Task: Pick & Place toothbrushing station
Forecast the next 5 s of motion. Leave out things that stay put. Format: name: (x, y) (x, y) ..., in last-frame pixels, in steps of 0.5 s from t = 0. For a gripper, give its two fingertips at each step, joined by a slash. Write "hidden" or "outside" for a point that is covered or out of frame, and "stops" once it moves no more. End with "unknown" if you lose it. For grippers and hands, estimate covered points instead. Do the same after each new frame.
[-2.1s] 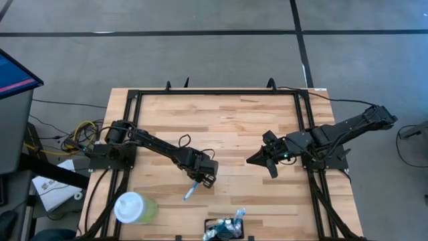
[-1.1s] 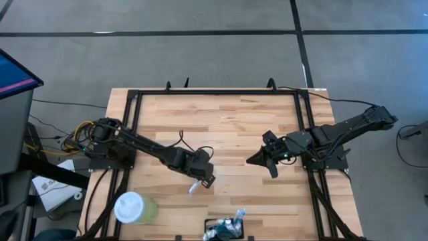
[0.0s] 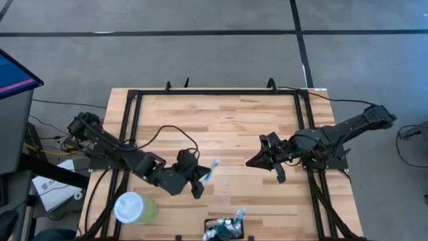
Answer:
blue wrapped toothbrush: (209, 173) (212, 197) (218, 189) (224, 182) (227, 173) (230, 162) (231, 159) (231, 158) (230, 158) (232, 156) (238, 152)
robot's left gripper: (211, 168)/(211, 168) (214, 190)/(214, 190) (225, 184)/(225, 184) (225, 177)/(225, 177) (228, 167)/(228, 167) (230, 157)/(230, 157) (231, 153)/(231, 153) (231, 151)/(231, 151) (231, 154)/(231, 155) (229, 156)/(230, 166) (217, 152)/(219, 161)
robot's right gripper: (246, 165)/(246, 165) (247, 165)/(247, 165) (238, 167)/(238, 167) (237, 169)/(235, 164) (234, 163)/(231, 153) (232, 160)/(230, 151) (231, 156)/(229, 147) (230, 150)/(229, 146) (229, 150)/(229, 149) (229, 144)/(229, 144) (235, 137)/(235, 137)

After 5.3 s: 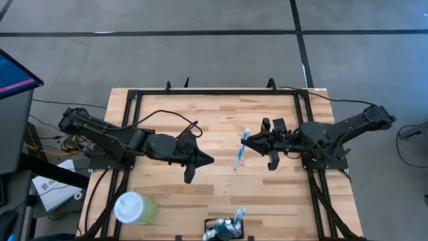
blue wrapped toothbrush: (241, 150) (254, 178) (260, 200) (260, 217) (259, 227) (247, 224) (245, 218) (245, 219) (246, 219) (244, 221) (240, 223)
robot's left gripper: (214, 158)/(215, 160) (212, 164)/(212, 164) (212, 166)/(212, 167) (220, 171)/(220, 171) (221, 173)/(221, 173) (221, 171)/(221, 171) (221, 172)/(221, 172) (221, 172)/(221, 172) (215, 156)/(215, 156) (212, 160)/(212, 160) (212, 164)/(212, 164)
robot's right gripper: (241, 141)/(241, 140) (250, 170)/(249, 170) (260, 195)/(260, 194) (257, 222)/(256, 222) (258, 225)/(258, 225) (247, 221)/(247, 221) (246, 216)/(245, 216) (246, 216)/(245, 216) (246, 218)/(246, 217) (243, 214)/(243, 213) (239, 216)/(238, 215)

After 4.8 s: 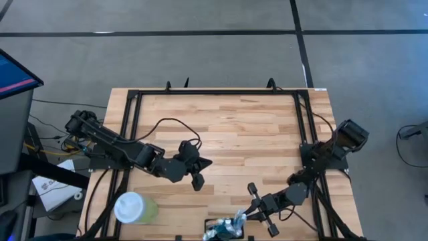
robot's right gripper: (239, 219)/(239, 218) (240, 216)/(239, 215) (238, 217)/(238, 216) (239, 218)/(238, 218) (242, 222)/(242, 221) (241, 225)/(241, 224) (242, 224)/(241, 223) (243, 229)/(241, 224) (244, 230)/(241, 219) (252, 230)/(248, 218) (249, 226)/(249, 225)

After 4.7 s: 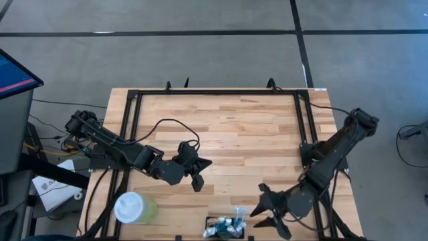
robot's left gripper: (212, 162)/(212, 162) (212, 162)/(212, 162) (212, 164)/(212, 164) (211, 165)/(211, 165) (212, 165)/(212, 165) (215, 173)/(215, 173) (227, 163)/(227, 163) (227, 161)/(227, 161) (229, 153)/(229, 153) (228, 155)/(228, 155) (227, 157)/(227, 157)
robot's right gripper: (254, 227)/(250, 217) (248, 227)/(248, 227) (240, 229)/(240, 229) (238, 228)/(238, 228) (241, 226)/(241, 226) (239, 200)/(239, 200) (236, 163)/(236, 163) (237, 162)/(237, 162) (252, 153)/(252, 153) (266, 143)/(266, 143) (272, 140)/(272, 140)

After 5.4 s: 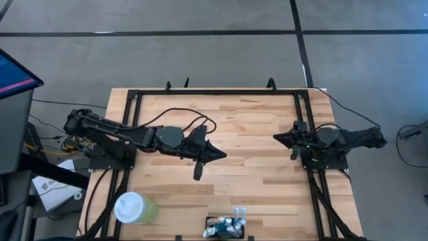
robot's left gripper: (227, 156)/(227, 156) (224, 162)/(224, 162) (226, 158)/(226, 158) (227, 146)/(227, 146) (197, 130)/(197, 130) (176, 132)/(176, 132) (169, 138)/(169, 138) (169, 145)/(169, 145) stops

